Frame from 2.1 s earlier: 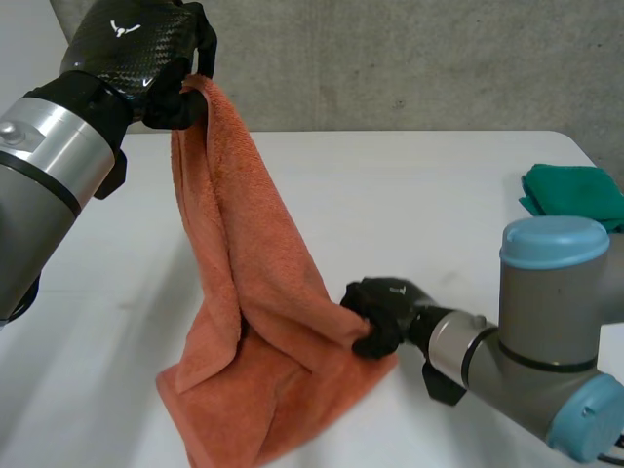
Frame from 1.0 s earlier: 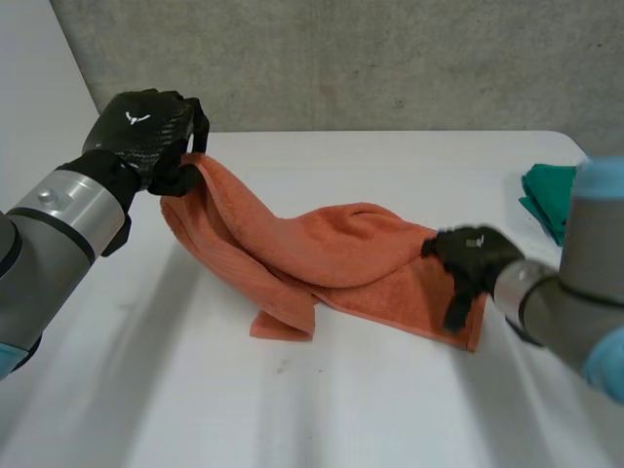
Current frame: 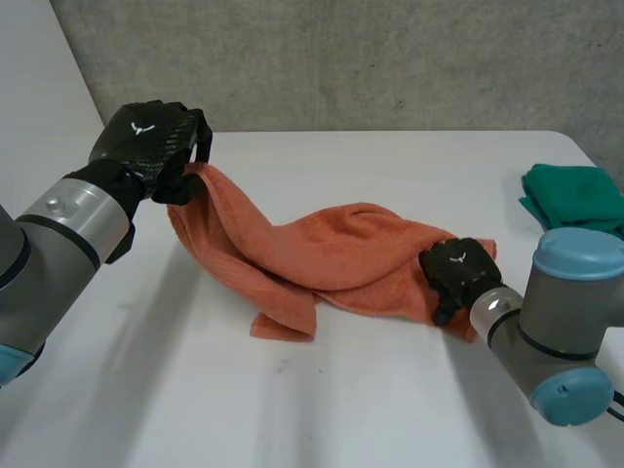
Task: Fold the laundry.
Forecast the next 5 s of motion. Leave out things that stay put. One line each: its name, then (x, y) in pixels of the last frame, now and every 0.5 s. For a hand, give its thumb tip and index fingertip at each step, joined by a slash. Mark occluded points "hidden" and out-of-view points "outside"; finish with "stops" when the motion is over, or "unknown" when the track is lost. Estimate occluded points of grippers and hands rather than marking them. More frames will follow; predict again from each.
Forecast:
orange towel: (325, 256) (325, 256) (325, 253) (334, 253) (339, 235) (248, 53) (320, 194) (328, 229) (324, 227) (326, 232) (314, 201)
left robot hand: (198, 184)/(202, 163) (199, 187)/(203, 165) (192, 180)/(196, 159) (179, 181)/(185, 160) (182, 243)/(197, 223) outside (197, 236)/(212, 200) (188, 225)/(202, 191) (184, 222)/(198, 188) (137, 185)/(149, 158) (144, 248)/(162, 225)
right robot hand: (439, 321)/(426, 273) (437, 321)/(421, 271) (460, 290)/(443, 253) (509, 232)/(487, 206) (520, 256)/(487, 232) outside (464, 286)/(434, 221) (452, 296)/(432, 227) (453, 259)/(446, 217) (539, 195)/(520, 172) (530, 246)/(503, 225)

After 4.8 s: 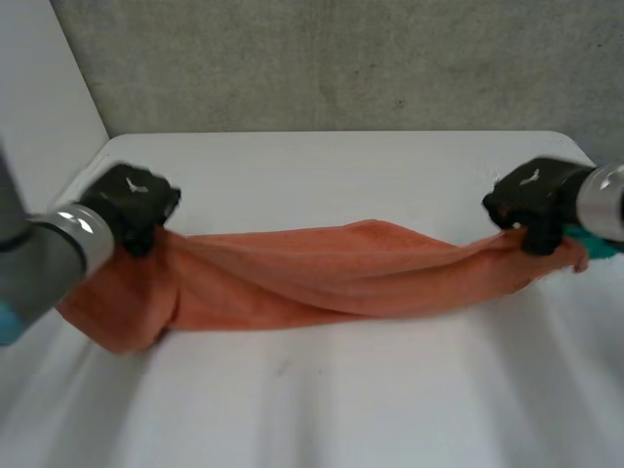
orange towel: (317, 281) (309, 81) (305, 168) (314, 247) (318, 259) (320, 251) (330, 302) (329, 286) (328, 270) stops
left robot hand: (144, 248)/(162, 225) outside (174, 237)/(186, 202) (148, 294)/(164, 262) (140, 315)/(156, 281) (128, 300)/(138, 275) (110, 323)/(146, 290) (138, 283)/(169, 229) (165, 243)/(191, 168) (159, 249)/(184, 175) (147, 246)/(167, 171)
right robot hand: (530, 246)/(503, 225) outside (452, 216)/(428, 181) (487, 308)/(458, 276) (505, 318)/(480, 289) (515, 313)/(489, 283) (567, 333)/(525, 298) (551, 279)/(518, 222) (535, 224)/(511, 146) (519, 277)/(490, 195) (537, 317)/(508, 248)

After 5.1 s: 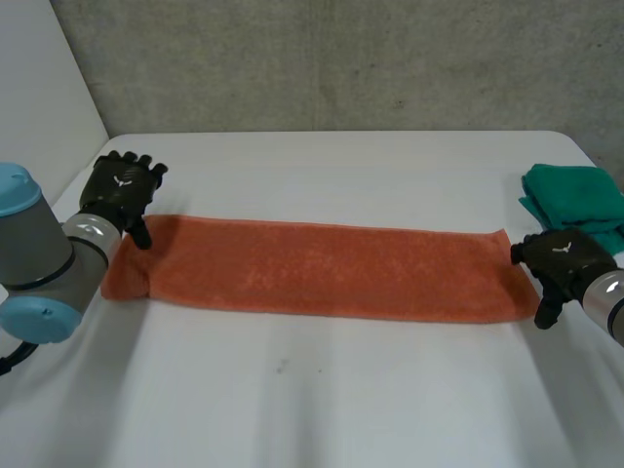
orange towel: (324, 268) (322, 268) (409, 281) (349, 266) (318, 278) (324, 283) (357, 294) (363, 300) (358, 305) stops
left robot hand: (145, 245)/(164, 169) (158, 257)/(179, 178) (146, 241)/(167, 153) (133, 241)/(152, 152) (195, 244)/(220, 155) (238, 257)/(266, 170) (248, 263)/(279, 174) (268, 279)/(293, 187) (317, 332)/(335, 247) (314, 294)/(351, 201) (308, 283)/(365, 183)
right robot hand: (542, 324)/(514, 257) (516, 313)/(503, 278) outside (336, 214)/(293, 177) (336, 254)/(299, 182) (405, 295)/(387, 248) (430, 293)/(404, 254) (363, 317)/(328, 271) (392, 334)/(367, 265) (422, 323)/(392, 236) (395, 373)/(358, 286)

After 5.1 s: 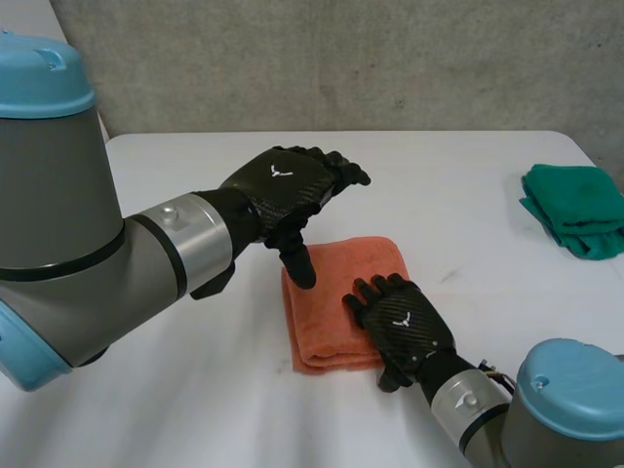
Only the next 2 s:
orange towel: (357, 306) (357, 306) (397, 272) (437, 237) (478, 203)
right robot hand: (386, 386)/(348, 300) (383, 369)/(344, 292) (429, 316)/(395, 253) (475, 263)/(446, 215) (522, 210)/(496, 176)

